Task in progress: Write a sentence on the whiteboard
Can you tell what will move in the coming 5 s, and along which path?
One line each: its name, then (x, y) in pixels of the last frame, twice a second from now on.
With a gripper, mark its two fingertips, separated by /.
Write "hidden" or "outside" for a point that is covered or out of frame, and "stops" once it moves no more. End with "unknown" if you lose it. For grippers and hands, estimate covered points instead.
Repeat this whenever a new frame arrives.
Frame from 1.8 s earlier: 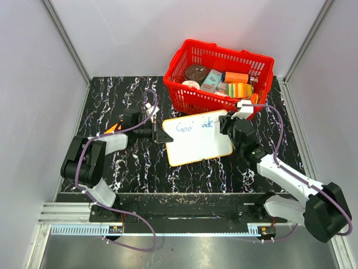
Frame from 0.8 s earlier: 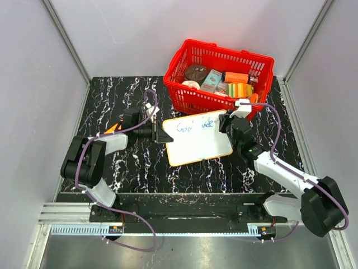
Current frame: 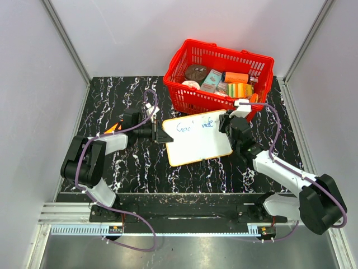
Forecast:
white marker pen: (221, 118) (220, 118) (220, 119) (221, 120) (221, 120) (222, 120) (222, 119) (224, 117) (213, 124) (204, 131) (197, 135)
robot's right gripper: (222, 116)/(223, 116) (221, 116)/(221, 116) (221, 116)/(221, 116) (222, 117)/(222, 117) (222, 119)/(223, 119) (222, 120)/(222, 120) (220, 119)/(221, 120) (226, 113)/(226, 113) (215, 120)/(215, 120) (202, 129)/(203, 129) (196, 133)/(196, 133)

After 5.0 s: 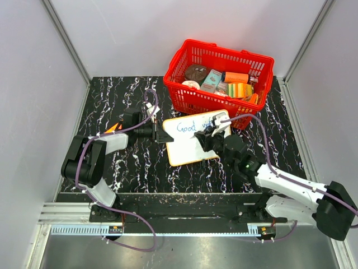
white marker pen: (197, 135) (191, 141) (192, 138) (191, 137) (190, 137) (191, 138) (191, 139) (193, 139) (195, 137) stops
robot's right gripper: (197, 132)/(197, 132) (189, 139)/(189, 139) (191, 137)/(192, 136) (190, 136)/(191, 135) (188, 136)/(189, 136) (190, 137)/(190, 137) (191, 138)/(192, 138) (190, 140)/(190, 139) (189, 138)/(190, 138) (194, 133)/(195, 133) (195, 134)/(195, 134)

